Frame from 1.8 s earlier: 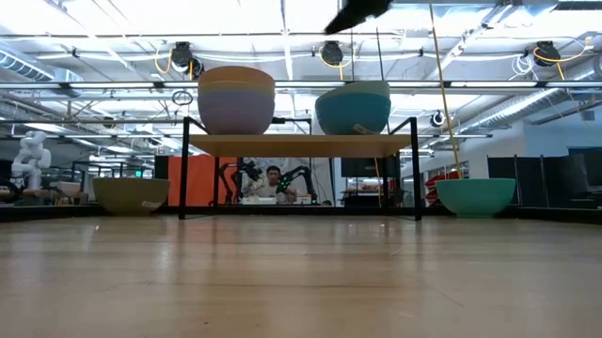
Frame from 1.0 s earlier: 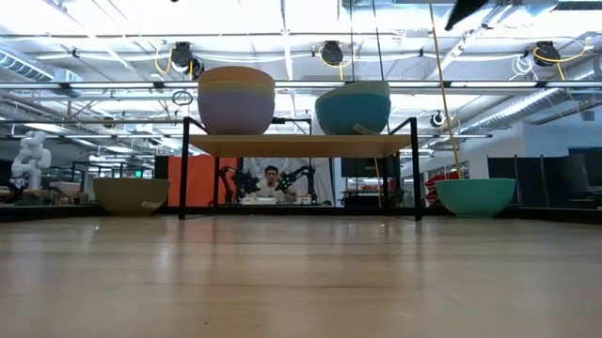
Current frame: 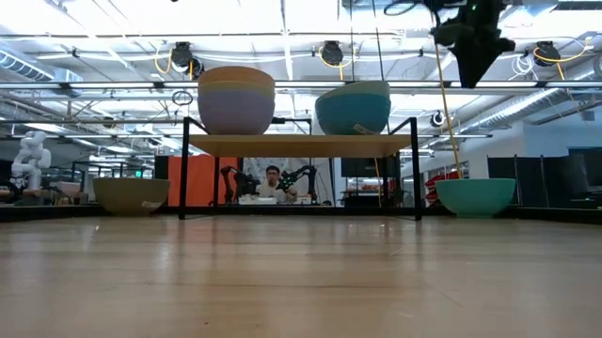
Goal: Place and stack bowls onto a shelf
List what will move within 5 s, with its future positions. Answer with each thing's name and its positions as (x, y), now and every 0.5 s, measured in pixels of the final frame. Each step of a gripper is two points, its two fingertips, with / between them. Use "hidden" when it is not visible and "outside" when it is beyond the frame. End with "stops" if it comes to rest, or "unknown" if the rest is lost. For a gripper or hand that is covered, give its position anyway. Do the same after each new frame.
green bowl: (475, 197) (475, 197) (475, 197) (475, 197) (476, 197) (477, 196) (480, 173) (475, 105) (442, 54) (393, 49) (364, 60)
robot's right gripper: (464, 92)/(469, 93) (462, 108)/(466, 110) (464, 133)/(468, 135) (471, 170)/(474, 171) (467, 181)/(469, 181) (471, 194)/(472, 193) (467, 181)/(467, 181) (470, 94)/(470, 94) (438, 44)/(438, 44) (392, 45)/(392, 45) (374, 57)/(374, 57)

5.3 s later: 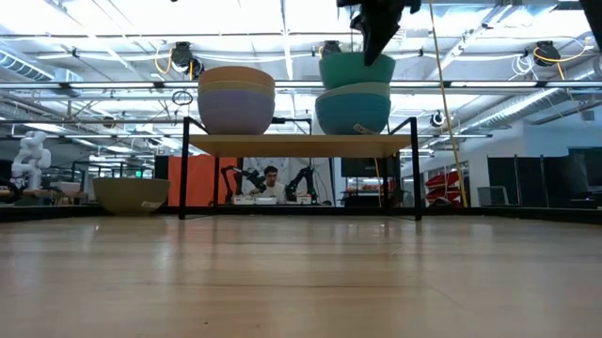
green bowl: (357, 75) (353, 86) stops
robot's left gripper: (177, 5)/outside (177, 5)/outside (177, 5)/outside (177, 4)/outside outside (4, 12)/outside outside outside outside outside outside
robot's right gripper: (366, 73)/(366, 73) (361, 85)/(360, 85) (357, 83)/(353, 84) (357, 58)/(351, 58) (363, 1)/(358, 0) outside stops

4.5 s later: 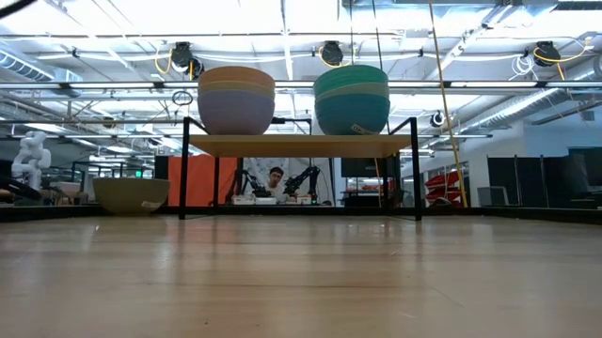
red bowl: hidden hidden (21, 109) (96, 61) (172, 13) (215, 22) (238, 40) (237, 45) (236, 55) (229, 76) (231, 76)
robot's left gripper: outside outside outside (101, 31)/(102, 30) (159, 6)/(160, 6) (208, 19)/(209, 19) (219, 61)/(220, 60) (219, 63)/(219, 63) (217, 70)/(218, 70) (206, 95)/(208, 94) (213, 97)/(216, 94)

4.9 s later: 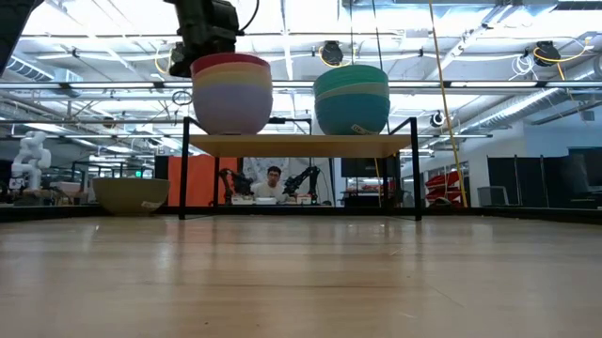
robot's left gripper: (208, 97)/(211, 94) (222, 76)/(225, 73) (238, 12)/(238, 12) (236, 10)/(236, 10) (217, 64)/(217, 64) (215, 76)/(215, 76) (217, 78)/(217, 78) (193, 37)/(193, 37) (178, 40)/(182, 38) (145, 75)/(157, 76) (116, 106)/(131, 108)

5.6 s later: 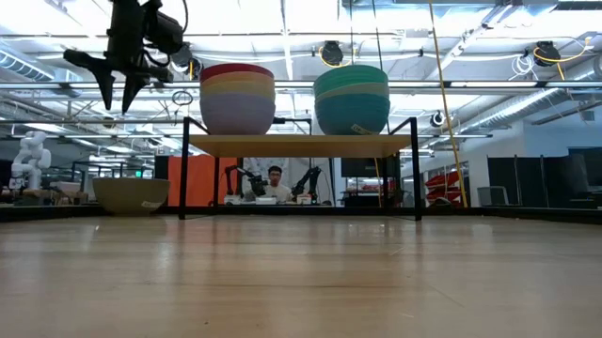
beige bowl: (131, 195) (131, 195) (131, 195) (132, 195) (134, 195) (134, 195) (134, 195) (134, 195) (140, 181) (146, 162) (149, 133)
robot's left gripper: (110, 110)/(125, 113) (103, 138)/(119, 141) (108, 162)/(124, 164) (105, 175)/(122, 176) (114, 176)/(129, 176) (113, 176)/(129, 176) (111, 176)/(127, 176) (105, 189)/(122, 189) (116, 197)/(121, 197) (120, 192)/(121, 192) (121, 141)/(122, 140)

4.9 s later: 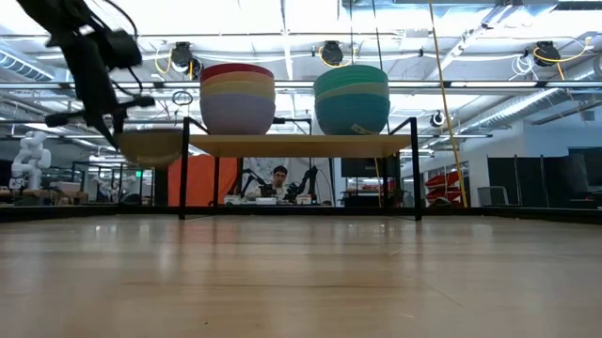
beige bowl: (151, 147) (141, 94) (148, 54) (174, 35) (204, 21) (232, 10) (256, 6) (280, 2) (285, 2) (289, 3) (292, 3)
robot's left gripper: (122, 152)/(123, 152) (114, 104)/(114, 104) (127, 75)/(128, 75) (144, 21)/(144, 20) (178, 26)/(178, 26) (223, 3)/(223, 3) outside outside outside outside outside
robot's right gripper: outside outside outside outside/(355, 2) (331, 24)/(329, 23) (320, 3)/(323, 2) outside outside outside outside outside

